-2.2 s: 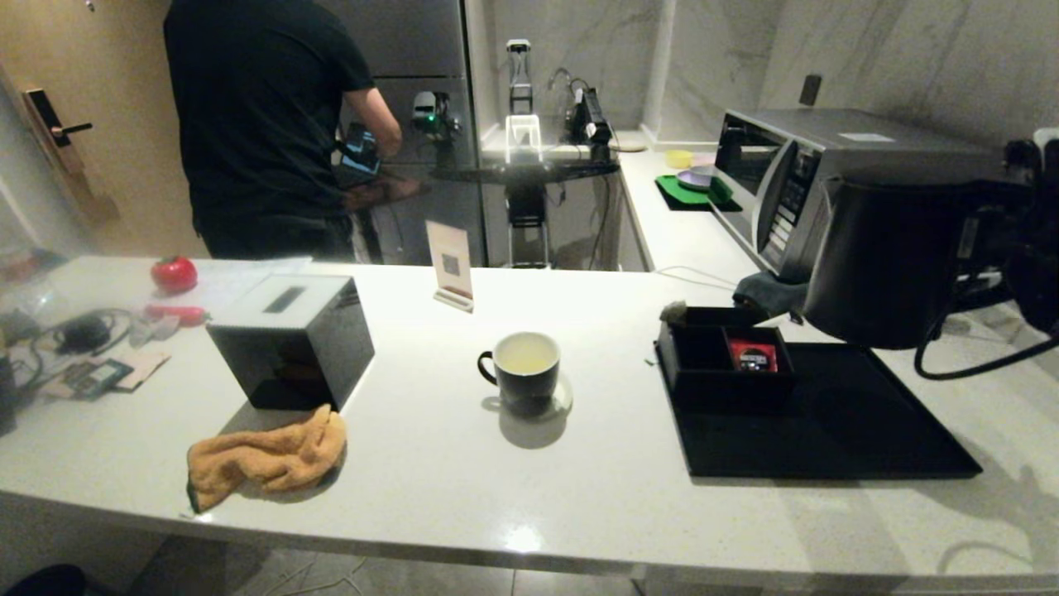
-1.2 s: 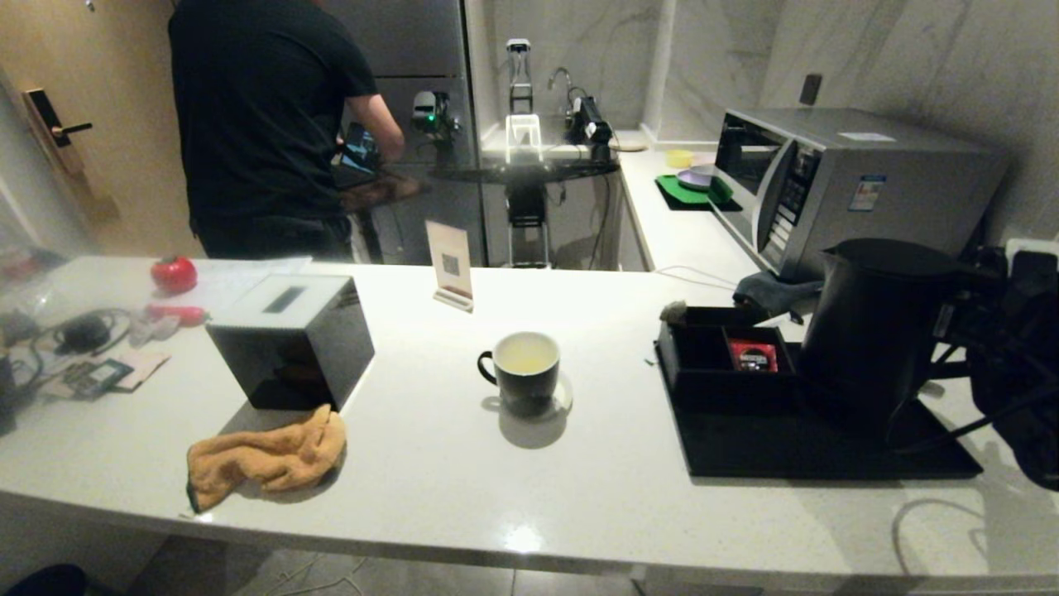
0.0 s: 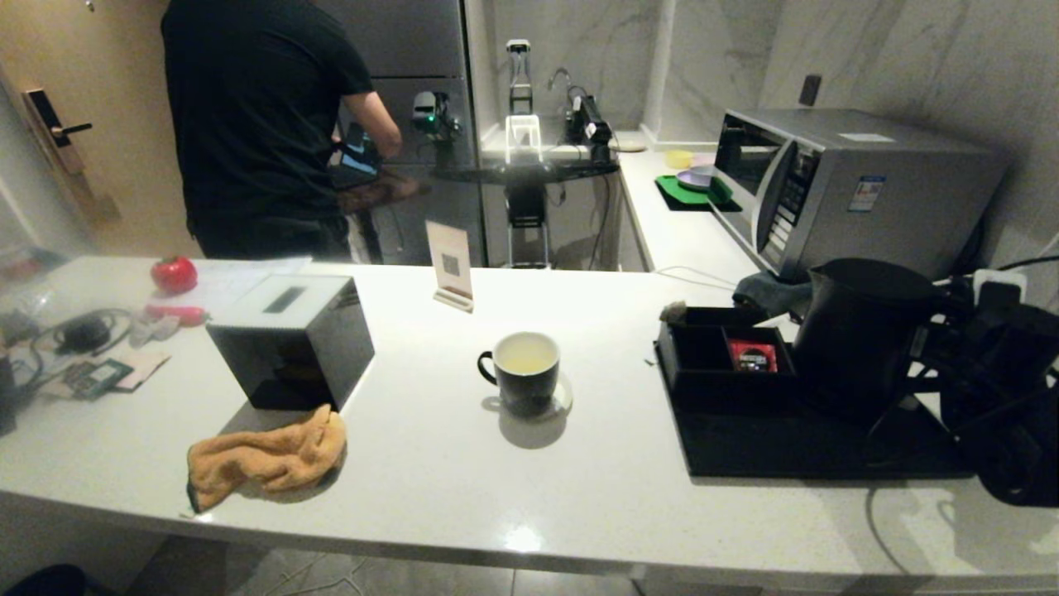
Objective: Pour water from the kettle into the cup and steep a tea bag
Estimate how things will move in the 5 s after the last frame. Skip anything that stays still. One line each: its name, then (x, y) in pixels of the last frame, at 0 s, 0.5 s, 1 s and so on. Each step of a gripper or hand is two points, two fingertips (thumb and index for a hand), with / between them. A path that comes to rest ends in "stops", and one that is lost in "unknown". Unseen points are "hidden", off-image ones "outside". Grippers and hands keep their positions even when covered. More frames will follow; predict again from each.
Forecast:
hand on the right: (376, 152)/(367, 156) (373, 150)/(365, 153) (373, 148)/(365, 151) (376, 143)/(369, 145) (385, 135)/(383, 134) (397, 127)/(402, 120) stops
robot's right gripper: (952, 318)/(976, 323) (952, 324)/(975, 328) (951, 325)/(974, 329) (934, 326)/(990, 336) (921, 334)/(1004, 348) (931, 354)/(1031, 371) (970, 376)/outside (1036, 399)/outside outside (1047, 420)/(1050, 420) (1025, 552)/(1027, 551)

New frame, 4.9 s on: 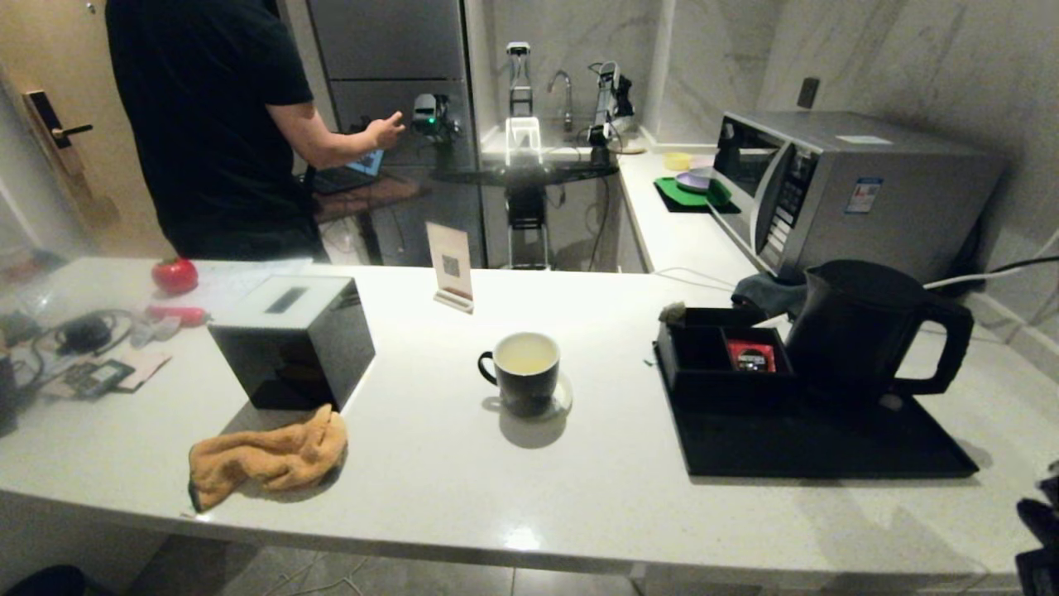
hand on the right: (392, 121)/(400, 113) (392, 119)/(400, 111) (392, 121)/(400, 113) (392, 121)/(400, 113) (392, 121)/(401, 113) (392, 121)/(402, 113) (394, 119)/(402, 111) (378, 102)/(386, 94) (357, 87)/(366, 79) (333, 76)/(343, 70) (310, 102)/(320, 99)
robot's right gripper: (1025, 509)/(1028, 508) outside outside outside outside outside stops

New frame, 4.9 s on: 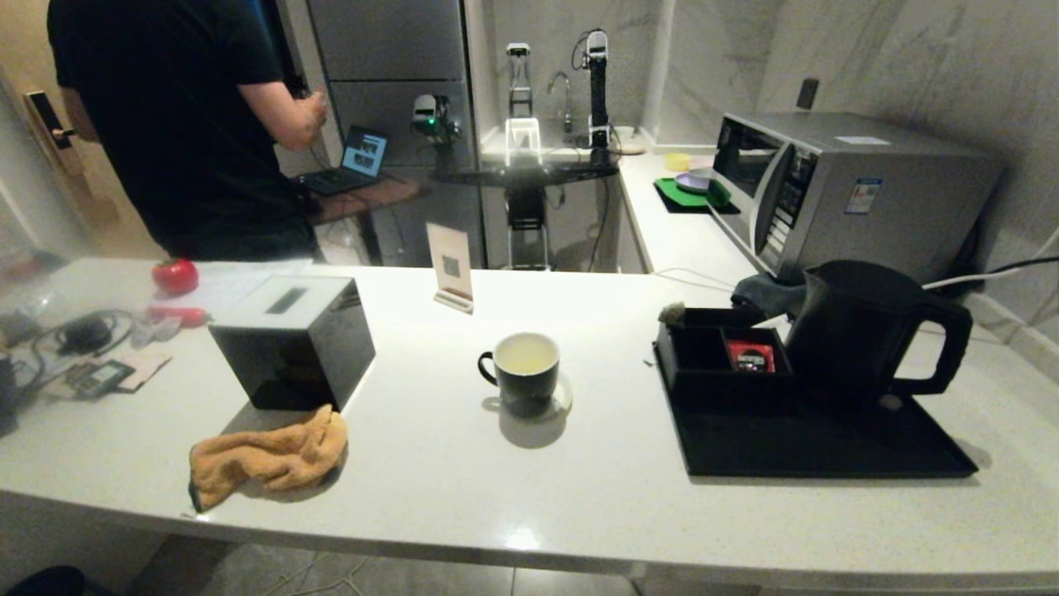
hand on the right: (311, 98)/(321, 93) (303, 133)/(312, 142) (309, 147)/(318, 154) (315, 158)/(326, 163) (316, 162)/(328, 165) (313, 159)/(325, 162) (310, 156)/(323, 158) (318, 191)/(333, 193) (312, 218)/(324, 222) (308, 227)/(318, 234) (313, 230)/(322, 237)
robot's right gripper: outside outside outside (971, 373)/(973, 372) (812, 304)/(813, 303) (714, 286)/(724, 281) (672, 301)/(708, 288) (661, 311)/(708, 297) (652, 309)/(702, 296) stops

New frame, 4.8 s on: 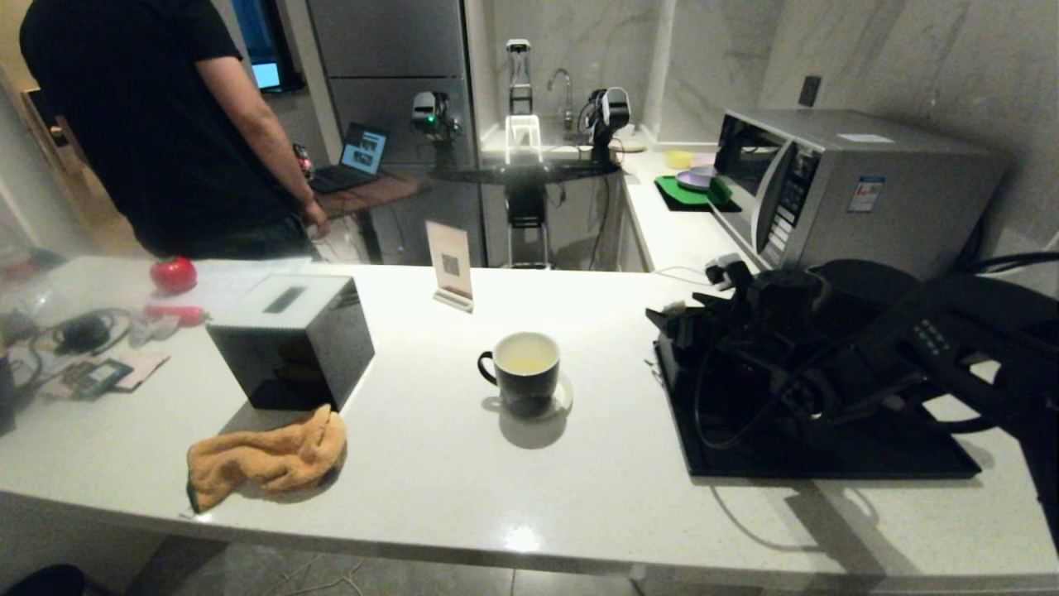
tea bag with string and tag: (673, 313) (674, 313) (675, 314) (675, 314) (679, 311) (681, 301) (681, 291) (678, 275) (675, 260) (672, 252) (668, 243)
hand on the right: (313, 230)/(323, 237) (312, 230)/(322, 237) (312, 229)/(322, 237) (312, 230)/(322, 238) (324, 249)/(335, 254) (327, 259)/(335, 268) (327, 266)/(333, 278) (311, 264)/(318, 277) (266, 258)/(274, 268) (234, 247)/(247, 257) (202, 235)/(220, 245)
robot's right gripper: (645, 309)/(695, 296) (646, 309)/(696, 296) (658, 301)/(687, 293) (675, 292)/(676, 292) (675, 284)/(676, 284) (675, 277)/(677, 276) (677, 264)/(678, 263) (674, 248)/(676, 247) (670, 230)/(672, 230) (668, 215)/(669, 215) (664, 211)/(665, 210)

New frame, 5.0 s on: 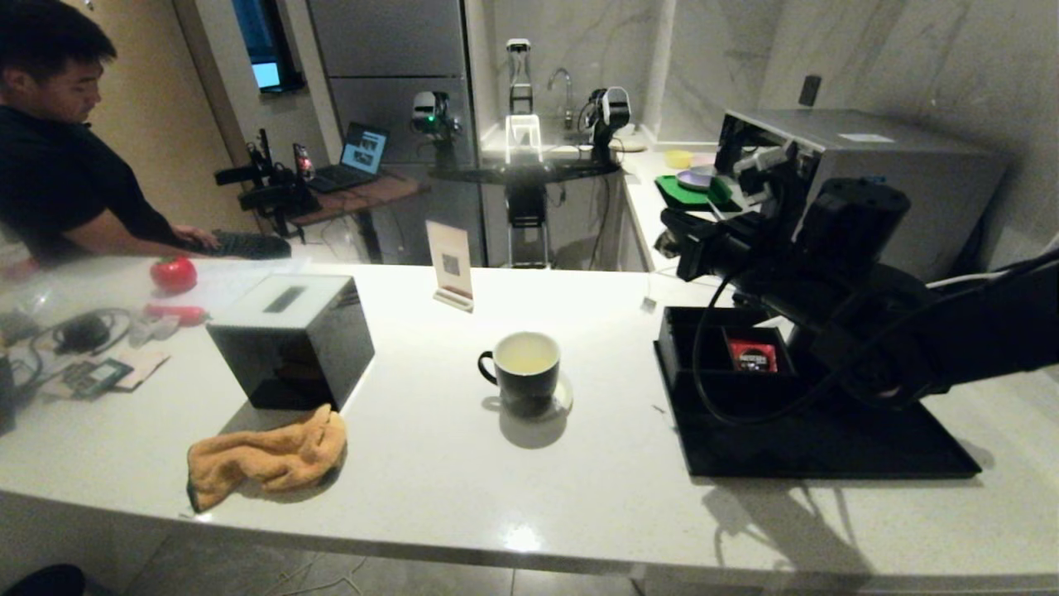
tea bag with string and tag: (668, 243) (653, 236) (640, 229) (635, 222) (632, 215) (626, 211) (628, 199) (631, 188) (633, 183) stops
hand on the right: (202, 235)/(220, 245) (205, 235)/(223, 245) (215, 228)/(232, 236) (253, 187)/(273, 184) outside outside outside outside outside outside outside
robot's left gripper: outside outside outside outside outside (138, 487)/(140, 488) (302, 376)/(304, 377) (415, 358)/(417, 359) (505, 327)/(506, 328) (539, 309)/(576, 328) (536, 335)/(590, 366)
robot's right gripper: (664, 211)/(665, 210) (642, 203)/(644, 203) (637, 193)/(639, 193) (628, 186)/(629, 185) (625, 177)/(627, 177) (618, 171)/(619, 170) (618, 157)/(620, 156) (624, 144)/(626, 143) (629, 135)/(631, 135) stops

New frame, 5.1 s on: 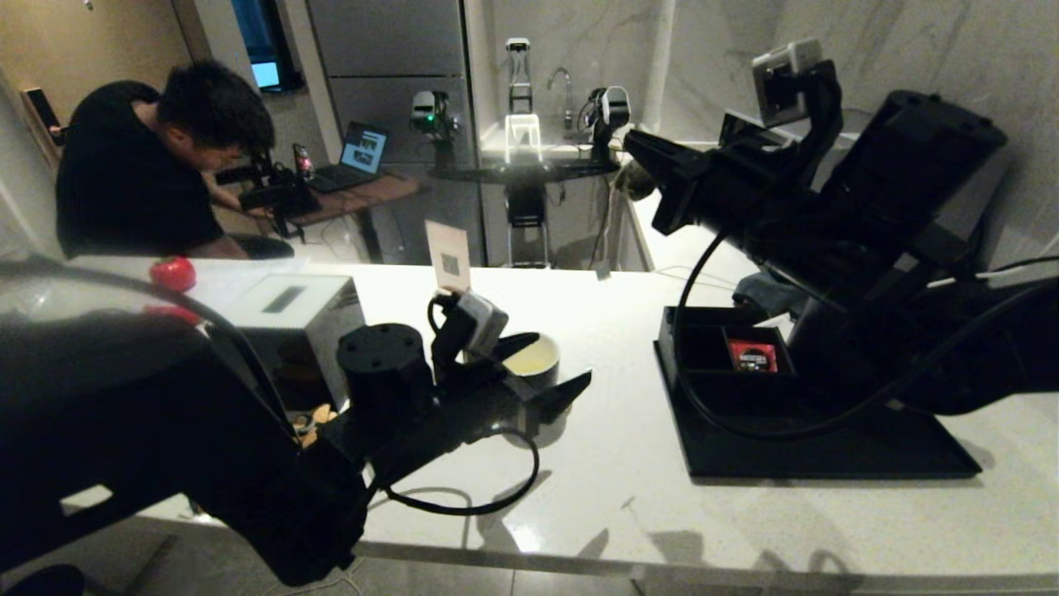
tea bag with string and tag: (634, 180) (634, 178) (633, 174) (629, 171) (626, 171) (624, 172) (623, 175) (622, 176) (617, 178) (605, 185) (569, 201)
plastic water bottle with red label: hidden hidden hidden hidden hidden (96, 197) (135, 180) (156, 176) (202, 182) (193, 170) (151, 112)
hand on the right: outside (228, 252)/(245, 260) outside outside outside outside outside (167, 181)/(160, 172) (201, 192)/(219, 186) (192, 183)/(211, 176) (157, 125)/(168, 113)
hand on the left: (253, 207)/(268, 214) (232, 209)/(247, 216) (187, 223)/(196, 237) (176, 228)/(182, 245) (154, 209)/(155, 228) (119, 181)/(113, 204) (132, 162)/(138, 168) (142, 139)/(158, 130) (183, 154)/(194, 144) (175, 145)/(188, 135) (177, 164)/(192, 163)
robot's left gripper: (533, 339)/(589, 372) (516, 355)/(577, 395) (490, 396)/(553, 445) (456, 458)/(519, 517) (427, 477)/(494, 531) (428, 490)/(505, 537) (432, 493)/(514, 534) (406, 469)/(489, 499) (396, 483)/(486, 499) (429, 469)/(517, 511) (464, 459)/(546, 514)
robot's right gripper: (628, 135)/(630, 135) (628, 133)/(630, 133) (626, 128)/(628, 128) (625, 124)/(627, 124) (618, 124)/(620, 123) (617, 124)/(619, 124) (615, 130)/(617, 130) (615, 128)/(617, 127) (611, 130)/(613, 129) (596, 136)/(598, 135) (559, 152)/(561, 151)

